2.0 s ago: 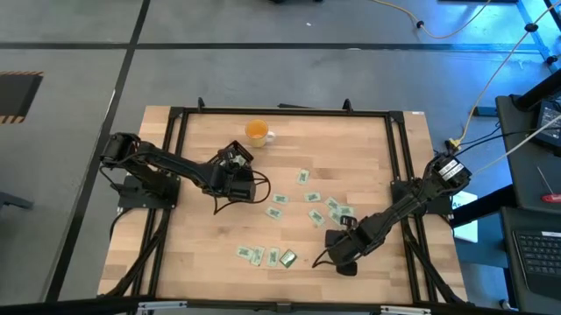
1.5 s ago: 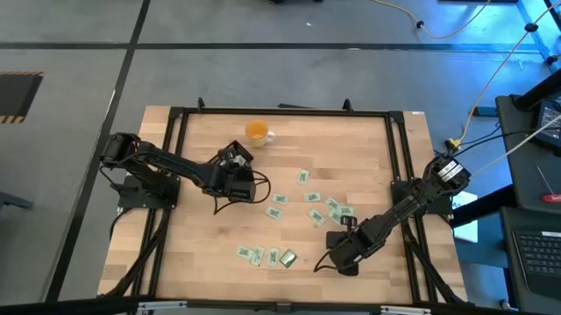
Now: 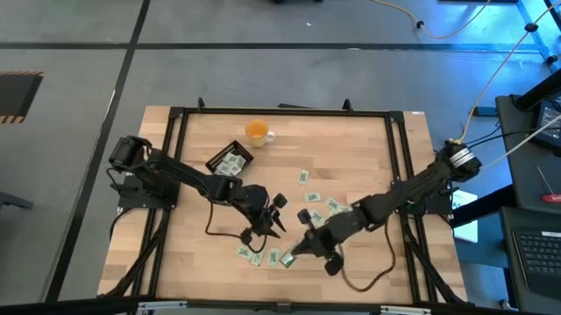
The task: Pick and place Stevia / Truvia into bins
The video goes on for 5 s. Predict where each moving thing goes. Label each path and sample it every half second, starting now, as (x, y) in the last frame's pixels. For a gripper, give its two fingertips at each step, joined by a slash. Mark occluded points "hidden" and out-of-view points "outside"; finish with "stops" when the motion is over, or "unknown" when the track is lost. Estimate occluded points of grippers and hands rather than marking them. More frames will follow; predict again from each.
green sweetener packet: (288, 255) (289, 249) (290, 243) (290, 238) (286, 221) (265, 184) (240, 164) (234, 158) hidden (233, 160) (233, 160)
robot's left gripper: (286, 231)/(281, 237) (297, 232)/(292, 238) (298, 234)/(293, 240) (297, 235)/(294, 239) (296, 224)/(296, 225) (260, 169)/(260, 169) (232, 164)/(232, 165) (229, 157)/(230, 160) (255, 167)/(255, 171) (279, 194)/(278, 201) (278, 195)/(277, 201)
robot's right gripper: (292, 253)/(292, 253) (296, 251)/(296, 251) (291, 241)/(291, 241) (290, 239)/(290, 239) (292, 237)/(288, 229) (304, 211)/(304, 201) stops

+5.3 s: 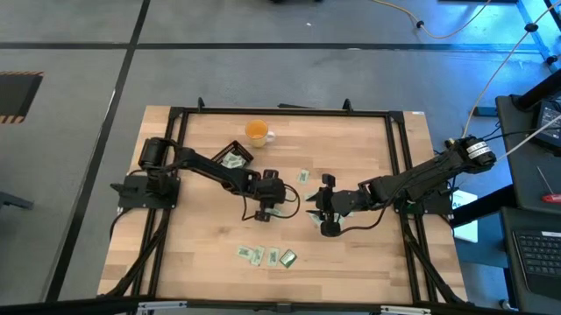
green sweetener packet: (280, 199) (280, 199) hidden hidden hidden hidden hidden hidden hidden (231, 160) hidden
robot's left gripper: (277, 197)/(276, 200) (276, 197)/(276, 197) (274, 196)/(274, 200) (272, 197)/(272, 197) (252, 176)/(252, 176) (234, 160)/(234, 160) (235, 156)/(237, 159) (265, 187)/(264, 192) (272, 210)/(271, 215) (268, 213)/(267, 216) (262, 208)/(262, 208)

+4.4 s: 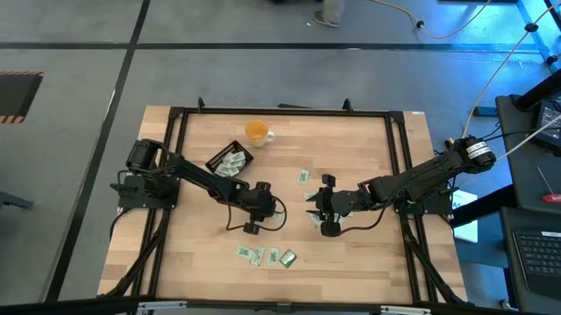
green sweetener packet: (277, 214) hidden hidden hidden hidden hidden hidden hidden (228, 164) stops
green sweetener packet: (303, 177) (303, 177) (303, 177) (303, 177) (303, 177) (303, 177) (303, 177) (303, 177) hidden (286, 219) (283, 218)
robot's left gripper: (269, 212)/(268, 216) (265, 212)/(265, 212) (234, 171)/(234, 171) (226, 164)/(226, 164) (227, 161)/(229, 165) (256, 167)/(257, 170) (266, 175)/(267, 179) (267, 176)/(268, 179) (269, 176)/(270, 180) (280, 194)/(279, 200) (278, 205)/(275, 212)
robot's right gripper: (307, 212)/(307, 202) (307, 212)/(307, 202) (307, 212)/(307, 202) (307, 212)/(307, 202) (305, 209)/(305, 199) (302, 190)/(305, 182) (303, 180)/(307, 172) (303, 178)/(306, 174) (299, 184)/(299, 183) (287, 217)/(287, 217) (280, 218)/(280, 217)

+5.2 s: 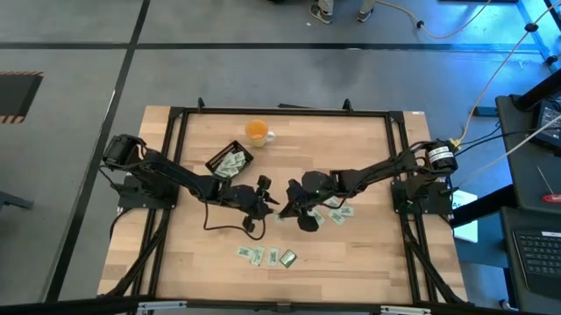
green sweetener packet: (280, 217) (276, 205) (271, 193) (261, 179) (249, 164) (241, 157) (234, 152) stops
robot's left gripper: (280, 205)/(277, 211) (278, 210)/(277, 212) (275, 201)/(275, 201) (249, 167)/(249, 167) (245, 163)/(245, 163) (233, 159)/(233, 160) (231, 156)/(233, 158) (234, 157)/(236, 160) (239, 160)/(241, 163) stops
robot's right gripper: (280, 217)/(280, 216) (280, 213)/(280, 213) (289, 213)/(289, 209) (301, 201)/(302, 195) (303, 199)/(304, 193) (304, 199)/(305, 193) (308, 199)/(308, 194) (309, 199)/(310, 194) stops

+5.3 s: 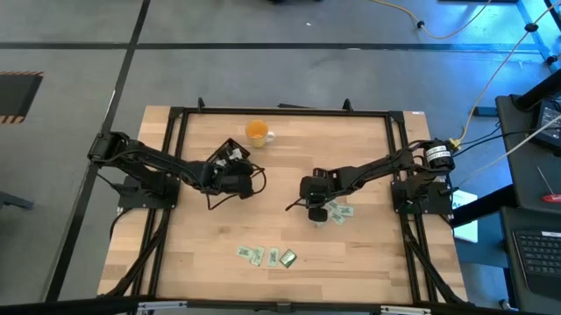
green sweetener packet: hidden hidden hidden (279, 216) (278, 215) (275, 213) (268, 205) hidden (233, 157) stops
robot's left gripper: (248, 163)/(250, 167) (263, 186)/(263, 191) (274, 206)/(272, 212) (276, 211)/(273, 217) (276, 211)/(275, 215) (276, 213)/(276, 213) (258, 192)/(258, 193) (225, 164)/(225, 164) stops
robot's right gripper: (312, 200)/(312, 198) (301, 205)/(301, 204) (284, 219)/(284, 219) (280, 217)/(280, 216) (280, 216)/(280, 216) (281, 216)/(281, 216) (293, 213)/(292, 208) (297, 206)/(298, 201) (316, 213)/(317, 208) (340, 217)/(341, 213) (350, 213)/(352, 210)

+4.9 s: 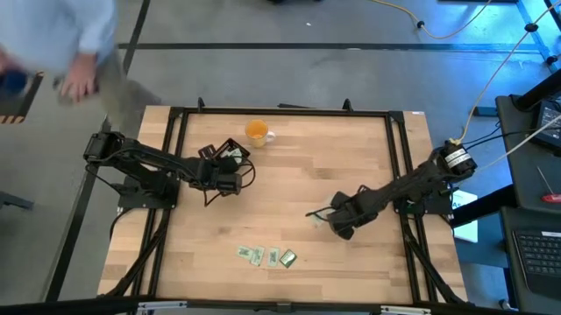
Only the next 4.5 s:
green sweetener packet: hidden hidden hidden hidden (299, 224) (295, 224) (291, 224) stops
robot's left gripper: (225, 163)/(226, 166) (225, 163)/(226, 166) (225, 163)/(227, 167) (252, 169)/(253, 172) (278, 207)/(276, 212) (283, 214)/(279, 224) (289, 219)/(284, 229) (289, 221)/(284, 229) (287, 223)/(285, 227) (286, 225)/(286, 225)
robot's right gripper: (350, 214)/(352, 211) (351, 213)/(353, 210) (353, 210)/(354, 210) (329, 214)/(329, 214) (305, 221)/(305, 221) (294, 229)/(294, 229) (292, 224)/(292, 224) stops

